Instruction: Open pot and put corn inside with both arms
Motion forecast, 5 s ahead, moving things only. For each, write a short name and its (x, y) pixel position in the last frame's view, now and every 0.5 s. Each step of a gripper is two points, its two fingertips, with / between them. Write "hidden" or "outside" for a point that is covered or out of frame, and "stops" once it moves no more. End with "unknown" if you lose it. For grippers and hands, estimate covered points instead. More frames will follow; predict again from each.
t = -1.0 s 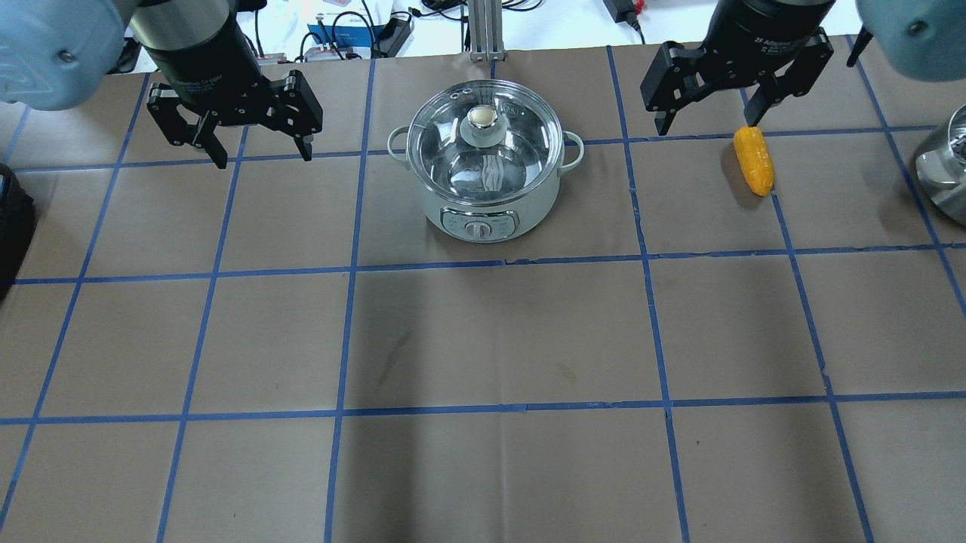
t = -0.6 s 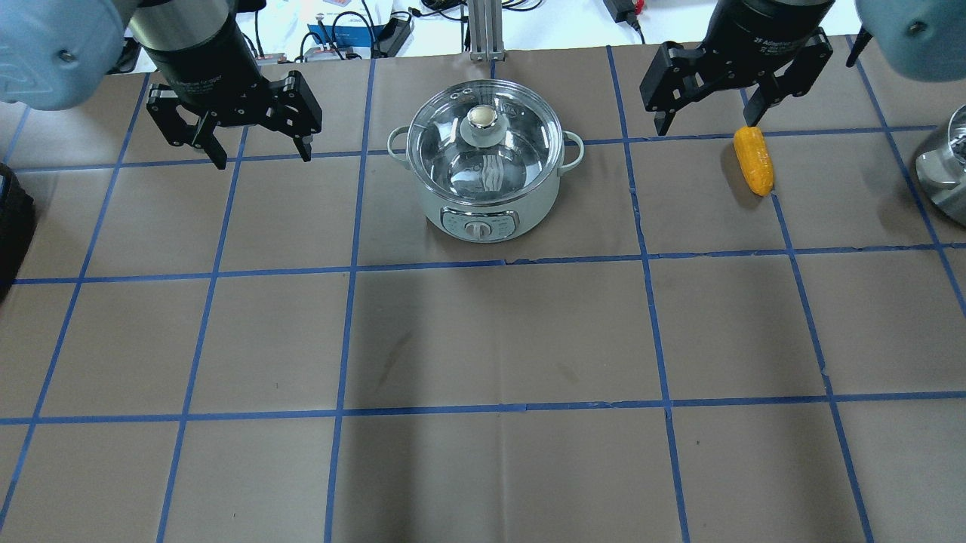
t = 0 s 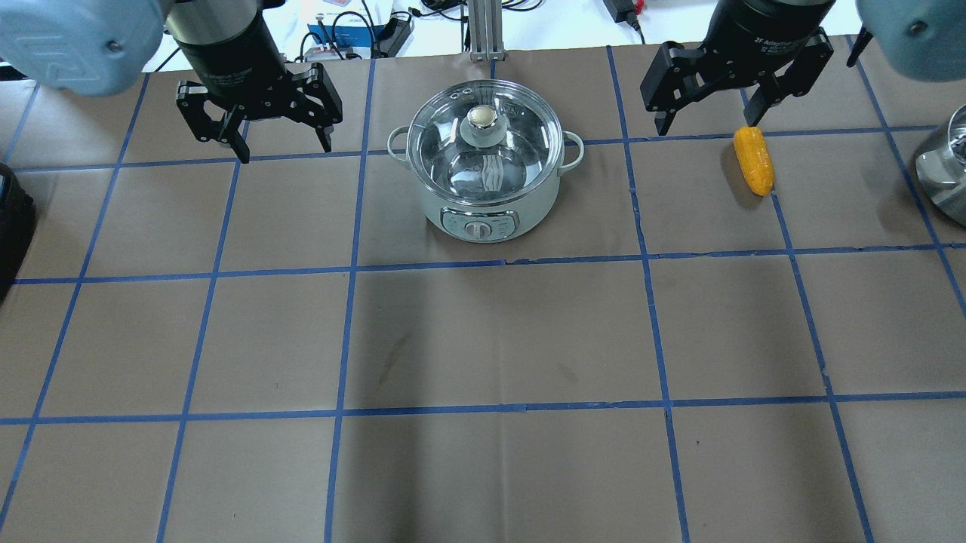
glass pot lid: (485, 139) (485, 139) (485, 139) (485, 139) (485, 139) (470, 135) (419, 122) (368, 109) (342, 136) (316, 164) (291, 193)
robot's left gripper: (251, 159)/(326, 148) (330, 119)/(398, 107) (421, 110)/(481, 98) (447, 120)/(504, 106) (452, 123)/(507, 109) (458, 127)/(506, 115) (459, 114)/(490, 107) (352, 90)/(385, 84) (276, 134)/(305, 129) (283, 168)/(308, 164) (274, 180)/(299, 175)
robot's right gripper: (663, 128)/(745, 120) (663, 128)/(744, 120) (663, 128)/(745, 120) (663, 128)/(745, 120) (663, 128)/(745, 120) (663, 128)/(745, 120) (663, 128)/(745, 120) (663, 128)/(745, 120) (691, 110)/(774, 105) (776, 89)/(849, 87) (763, 128)/(814, 124)

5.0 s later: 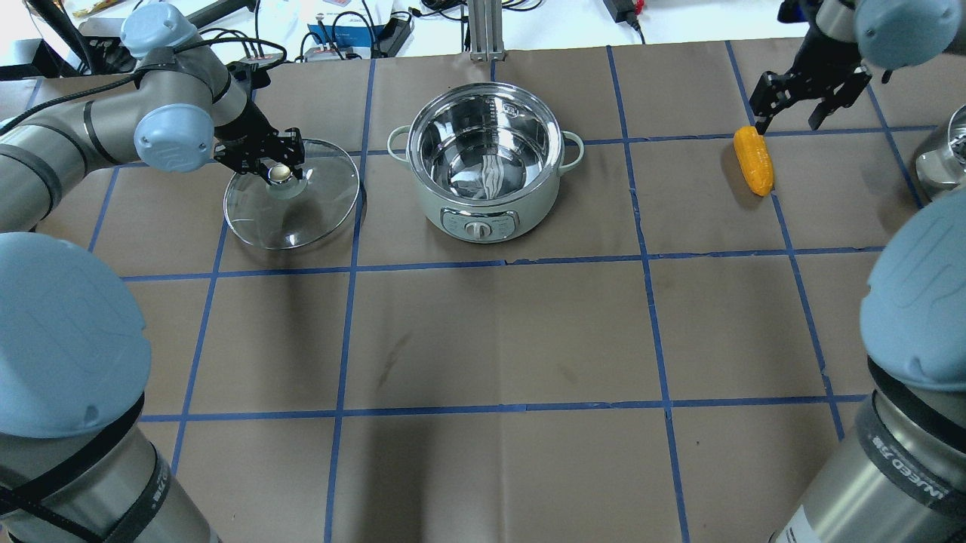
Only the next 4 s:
yellow corn cob: (753, 160) (754, 159) (757, 154) (685, 102) (597, 127) (509, 151) (482, 158) stops
robot's left gripper: (274, 180)/(299, 175) (250, 171)/(299, 161) (224, 153)/(289, 141) (221, 167)/(293, 163) (219, 176)/(292, 176) stops
robot's right gripper: (763, 128)/(814, 124) (743, 163)/(776, 160) (748, 156)/(768, 154) (660, 98)/(683, 96) (500, 121)/(522, 118) (475, 153)/(495, 149) (464, 155)/(512, 144) (509, 114)/(576, 103) (647, 158)/(731, 154)

